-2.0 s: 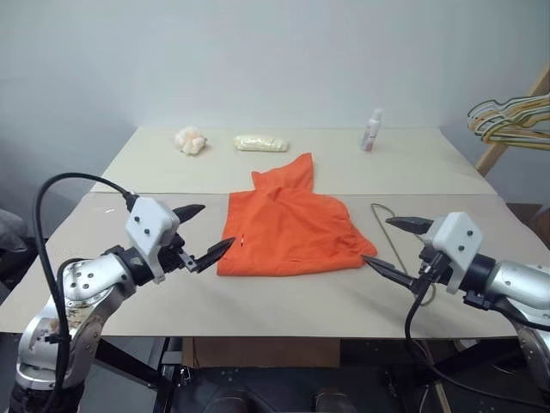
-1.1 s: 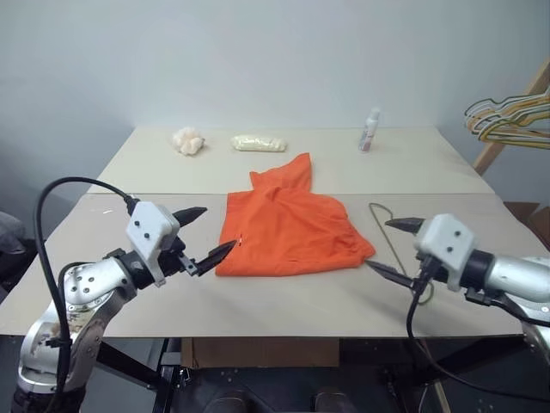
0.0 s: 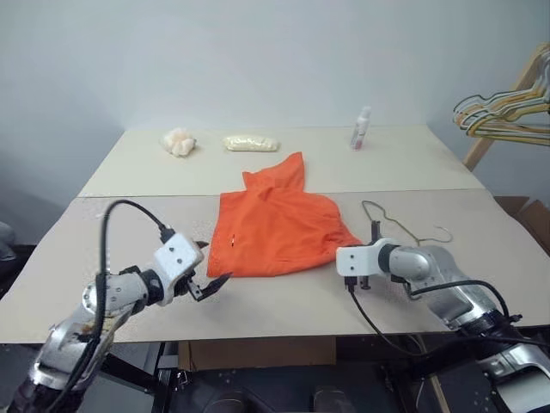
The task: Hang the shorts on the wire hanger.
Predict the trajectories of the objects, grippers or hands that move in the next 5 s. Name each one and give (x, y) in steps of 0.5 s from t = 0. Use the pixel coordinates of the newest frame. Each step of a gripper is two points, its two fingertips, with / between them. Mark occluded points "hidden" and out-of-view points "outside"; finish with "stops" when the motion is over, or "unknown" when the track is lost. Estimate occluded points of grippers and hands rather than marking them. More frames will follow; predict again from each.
orange shorts: (278, 226) (272, 228) (266, 231) (261, 189) (262, 65) (269, 153) (263, 236) (266, 262) (275, 268) stops
olive green wire hanger: (401, 244) (394, 240) (385, 236) (377, 234) (378, 233) (363, 231) (366, 237) (382, 241) (397, 248) stops
left gripper: (210, 244)/(233, 273) (208, 260)/(220, 281) (210, 270)/(214, 278) (204, 281)/(204, 285) outside (202, 145)/(202, 149) (205, 294)/(205, 297) (213, 349)/(214, 353) (206, 227)/(218, 275) (262, 182)/(280, 213) (265, 209)/(277, 245)
right gripper: (345, 249)/(344, 253) (340, 249)/(340, 253) (339, 253)/(339, 257) (339, 190)/(339, 196) (342, 19)/(344, 24) (345, 161)/(345, 167) (331, 257)/(333, 262) (339, 292)/(342, 297) (386, 266)/(378, 309) (434, 260)/(417, 274) (416, 269)/(410, 275)

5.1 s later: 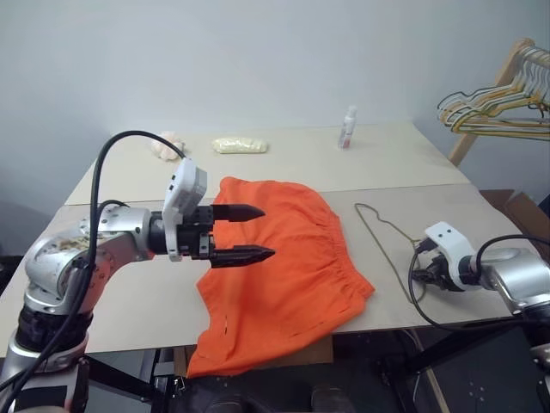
orange shorts: (275, 272) (273, 272) (263, 278) (257, 281) (253, 283) (251, 283) (250, 283) (247, 284) (250, 283) (256, 281) (258, 280)
olive green wire hanger: (399, 246) (401, 244) (365, 198) (331, 194) (323, 187) (321, 182) (315, 177) (312, 179) (315, 192) (319, 208) (317, 210)
left gripper: (266, 214)/(276, 252) (264, 224)/(271, 266) (259, 207)/(269, 242) (265, 217)/(275, 250) (268, 213)/(276, 244) (262, 215)/(270, 239) (270, 229)/(275, 245) (268, 234)/(269, 239) (265, 240)/(265, 244) (262, 246)/(262, 253) (261, 243)/(261, 257)
right gripper: (412, 271)/(409, 275) (419, 269)/(418, 274) (412, 206)/(412, 211) (383, 188)/(383, 192) (376, 182)/(376, 186) (375, 177)/(375, 182) (369, 171)/(369, 176) (376, 169)/(370, 189) (382, 179)/(372, 220) (373, 209)/(370, 240) (366, 234)/(364, 248)

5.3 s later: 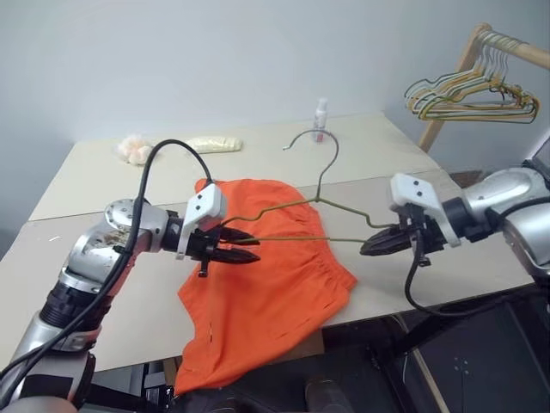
orange shorts: (259, 279) (261, 278) (265, 277) (269, 277) (269, 280) (261, 287) (254, 292) (252, 286) (243, 281) (234, 282) (231, 283)
olive green wire hanger: (315, 212) (368, 219) (401, 242) (395, 251) (381, 252) (365, 248) (349, 248) (337, 224) (288, 201) (266, 202) (266, 198)
left gripper: (260, 242)/(260, 259) (250, 243)/(254, 278) (253, 240)/(259, 279) (252, 241)/(258, 281) (249, 242)/(255, 282) (248, 240)/(253, 282) (247, 241)/(252, 283) (245, 238)/(251, 280) (229, 162)/(235, 205) (224, 178)/(219, 221) (225, 198)/(221, 225)
right gripper: (361, 249)/(360, 253) (401, 275)/(400, 279) (411, 298)/(411, 301) (402, 307)/(402, 310) (389, 306)/(389, 309) (372, 297)/(372, 300) (359, 296)/(360, 299) (348, 274)/(349, 277) (324, 245)/(324, 248) (311, 242)/(311, 245) (326, 225)/(321, 234)

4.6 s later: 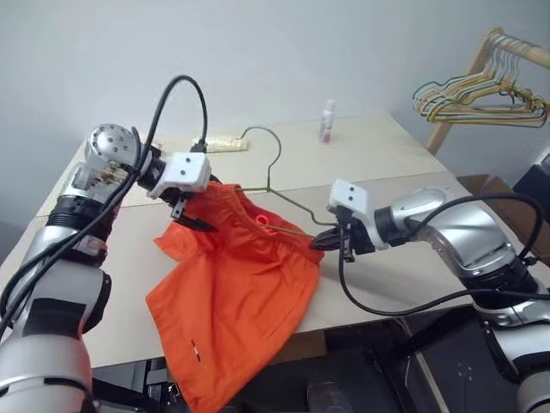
orange shorts: (232, 283) (231, 283) (229, 283) (228, 283) (230, 282) (266, 282) (273, 281) (272, 283) (273, 286) (270, 287) (268, 287)
olive green wire hanger: (264, 203) (267, 196) (267, 189) (266, 187) (266, 185) (256, 211) (256, 224) (264, 226) stops
left gripper: (224, 187)/(217, 230) (225, 201)/(222, 224) (224, 213)/(225, 219) (224, 211)/(225, 217) (224, 210)/(225, 216) (212, 224)/(212, 229) (212, 233)/(212, 238) (220, 235)/(220, 240) stops
right gripper: (309, 243)/(309, 246) (330, 221)/(324, 231) (366, 200)/(350, 218) (358, 253)/(342, 266) (308, 263)/(306, 267) (347, 241)/(345, 244) (352, 231)/(350, 236) (355, 219)/(339, 244) (355, 209)/(343, 240) (313, 189)/(297, 221) (290, 211)/(283, 227)

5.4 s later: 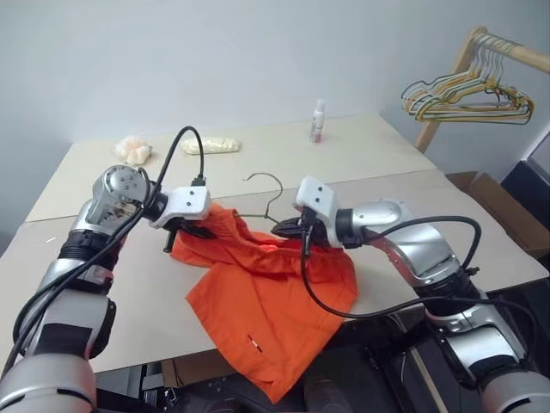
orange shorts: (267, 287) (268, 287) (267, 286) (264, 286) (266, 286) (274, 275) (272, 274) (276, 271) (277, 269) (281, 271) (297, 279)
olive green wire hanger: (266, 227) (273, 227) (277, 226) (282, 230) (283, 227) (283, 215) (282, 214) (283, 209) (285, 208) (292, 212) (328, 224)
left gripper: (217, 232)/(217, 237) (211, 206)/(205, 234) (199, 217)/(197, 227) (187, 209)/(186, 214) (196, 207)/(196, 225) (234, 195)/(229, 220) (242, 217)/(242, 223) (243, 215)/(243, 220) (244, 215)/(244, 220) (250, 218)/(250, 224) (261, 152)/(267, 189)
right gripper: (272, 228)/(271, 231) (281, 227)/(279, 230) (285, 226)/(283, 230) (293, 230)/(291, 233) (293, 226)/(292, 230) (294, 216)/(292, 219) (294, 216)/(292, 219) (365, 191)/(351, 221) (345, 204)/(334, 229) (336, 231)/(333, 239) (363, 262)/(362, 266)

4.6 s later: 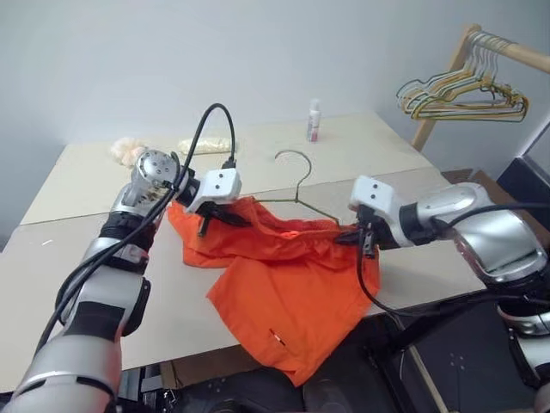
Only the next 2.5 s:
orange shorts: (282, 272) (315, 275) (404, 256) (487, 253) (493, 268) (504, 282)
olive green wire hanger: (293, 213) (356, 222) (466, 215) hidden hidden hidden
left gripper: (252, 219)/(251, 225) (267, 147)/(274, 182) (291, 128)/(307, 155) (305, 126)/(323, 154) (303, 131)/(321, 160) (301, 134)/(319, 164)
right gripper: (336, 237)/(334, 241) (382, 259)/(381, 264) (457, 251)/(455, 256) outside outside outside

